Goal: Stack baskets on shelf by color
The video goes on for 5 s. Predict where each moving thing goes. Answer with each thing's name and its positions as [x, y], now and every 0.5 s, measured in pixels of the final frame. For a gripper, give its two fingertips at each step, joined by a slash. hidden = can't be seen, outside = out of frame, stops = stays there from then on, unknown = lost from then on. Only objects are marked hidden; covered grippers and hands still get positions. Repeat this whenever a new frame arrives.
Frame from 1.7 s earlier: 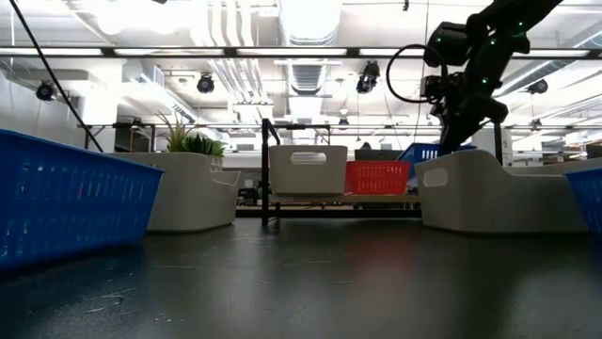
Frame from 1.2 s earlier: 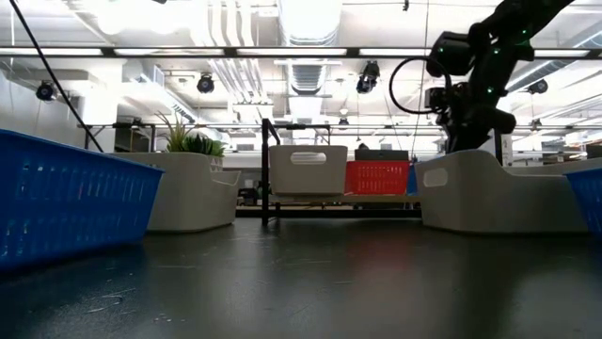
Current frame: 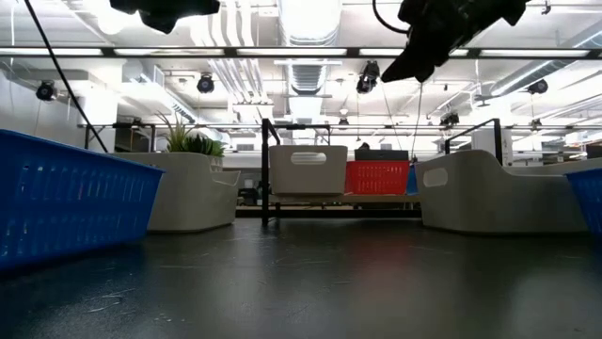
left gripper: [169, 34]/[165, 33] [155, 64]/[150, 63] [137, 87]/[132, 85] [68, 142]/[83, 139] [38, 174]/[64, 170] [55, 175]/[75, 171] [58, 169]/[78, 165] [142, 93]/[151, 87] [177, 83]/[182, 78] [164, 135]/[172, 127] [144, 164]/[153, 157]
right gripper: [384, 82]/[380, 78] [379, 79]/[376, 75] [360, 65]/[357, 60] [344, 64]/[341, 59] [323, 69]/[320, 64] [291, 67]/[288, 62] [271, 75]/[268, 71] [294, 97]/[290, 92] [304, 113]/[300, 108] [301, 112]/[298, 107] [294, 108]/[290, 104]

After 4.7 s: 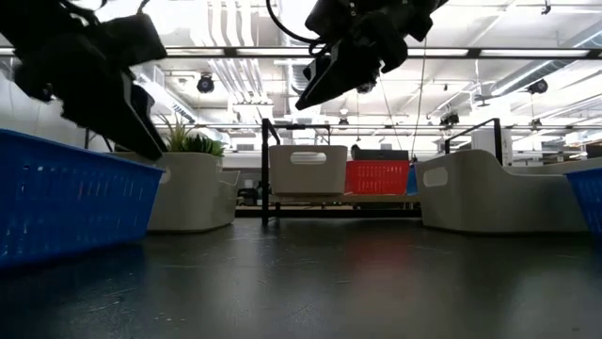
beige bin with handle slots: [172, 192] [170, 186] [173, 177] [184, 167] [179, 176] [179, 184] [179, 191] [179, 191] [181, 192] [191, 195] [196, 196]
left gripper: [156, 160]/[167, 151] [136, 167]/[144, 161] [122, 169]/[127, 165] [133, 158]/[139, 151] [128, 156]/[138, 150] [98, 135]/[107, 130] [77, 117]/[85, 113] [74, 148]/[83, 145] [72, 180]/[87, 175] [115, 182]/[136, 173] [130, 182]/[154, 171]
right gripper: [299, 110]/[295, 105] [290, 107]/[286, 102] [284, 105]/[280, 101] [291, 113]/[287, 108] [297, 121]/[293, 117] [294, 131]/[290, 126] [287, 144]/[283, 139] [276, 159]/[272, 155] [273, 174]/[268, 167] [290, 171]/[285, 165] [294, 162]/[290, 157]

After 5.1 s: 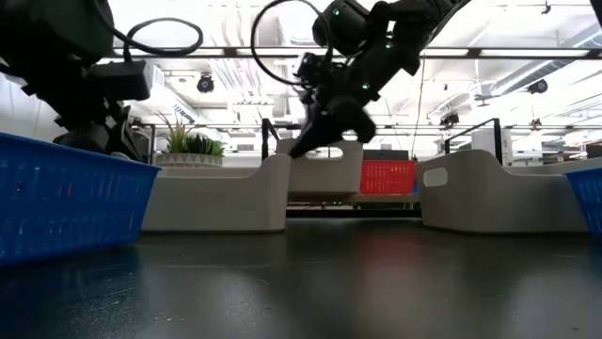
beige bin with handle slots: [196, 196] [196, 196] [196, 196] [199, 196] [199, 196] [202, 196] [205, 195] [209, 195] [217, 193] [255, 166] [296, 73]
left gripper: [130, 182]/[153, 170] [127, 179]/[150, 169] [139, 164]/[146, 160] [96, 140]/[103, 138] [103, 159]/[111, 156] [117, 152]/[124, 148] [130, 136]/[136, 132] [142, 120]/[148, 116] [151, 111]/[157, 106] [162, 91]/[166, 87] [178, 61]/[182, 56]
right gripper: [293, 159]/[289, 154] [289, 139]/[285, 135] [288, 151]/[284, 146] [298, 148]/[293, 143] [302, 168]/[295, 162] [300, 164]/[289, 158] [297, 153]/[281, 146] [294, 142]/[274, 135] [293, 182]/[275, 170] [300, 145]/[293, 138] [328, 35]/[323, 28]

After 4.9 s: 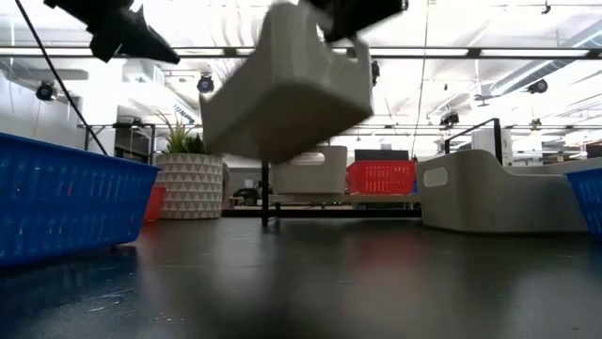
beige bin with handle slots: [285, 87] [326, 44] [317, 95] [313, 127] [314, 130] [314, 140] [313, 158] stops
left gripper: [176, 64]/[180, 59] [185, 51]/[188, 46] [182, 56]/[185, 51] [180, 59]/[183, 54] [180, 59]/[184, 54] [181, 59]/[184, 54] [181, 59]/[184, 54] [184, 63]/[188, 58] [187, 67]/[191, 62] [192, 83]/[196, 78] [199, 115]/[204, 109]
right gripper: [328, 41]/[323, 34] [326, 26]/[323, 22] [316, 78]/[314, 73] [310, 110]/[308, 106] [311, 115]/[309, 110] [312, 114]/[310, 110] [315, 106]/[312, 103] [330, 91]/[327, 87] [346, 75]/[342, 71] [356, 68]/[352, 63] [359, 73]/[356, 67]

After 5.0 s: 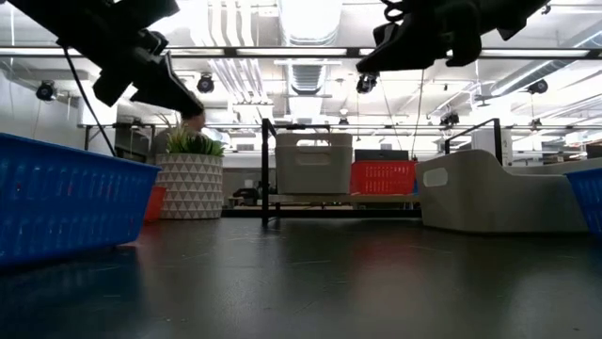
red plastic basket: [118, 204] [118, 204] [118, 204] [118, 204] [123, 204] [138, 203] [227, 187] [227, 203] [227, 203] [227, 203] [268, 166]
left gripper: [199, 115]/[204, 109] [200, 114]/[205, 108] [144, 149]/[150, 145] [144, 172]/[161, 166] [145, 192]/[163, 186] [147, 210]/[152, 205] [220, 180]/[225, 175] [226, 183]/[231, 178] [210, 92]/[215, 85] [192, 52]/[197, 46] [190, 50]/[194, 44]
right gripper: [359, 73]/[356, 67] [363, 73]/[359, 68] [365, 78]/[361, 73] [366, 80]/[362, 75] [367, 82]/[364, 77] [369, 85]/[365, 80] [373, 98]/[368, 93] [357, 112]/[353, 107] [280, 106]/[276, 98] [221, 153]/[212, 146] [260, 132]/[252, 125]

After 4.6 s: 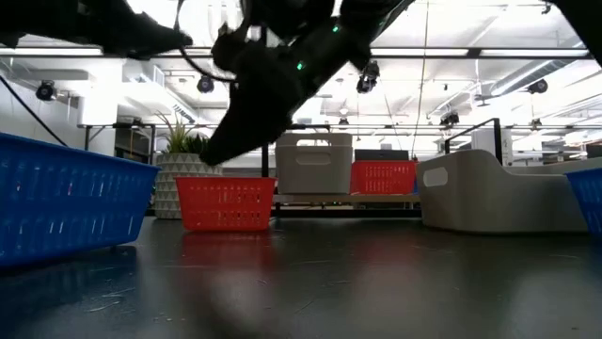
red plastic basket: [227, 203] [278, 156] [329, 109] [380, 77] [380, 136] [378, 154] [377, 164] [377, 172] stops
left gripper: [188, 46]/[193, 40] [190, 50]/[194, 44] [192, 55]/[196, 48] [196, 57]/[199, 51] [196, 58]/[199, 52] [196, 60]/[199, 53] [197, 64]/[200, 58] [198, 66]/[201, 61] [199, 68]/[202, 62] [203, 79]/[207, 73] [191, 112]/[196, 106]
right gripper: [211, 166]/[200, 158] [272, 123]/[265, 117] [334, 81]/[330, 75] [381, 63]/[378, 59] [377, 126]/[374, 122] [374, 147]/[371, 143] [375, 154]/[371, 149] [376, 144]/[373, 139] [375, 122]/[371, 118] [362, 91]/[358, 86] [370, 84]/[367, 80]

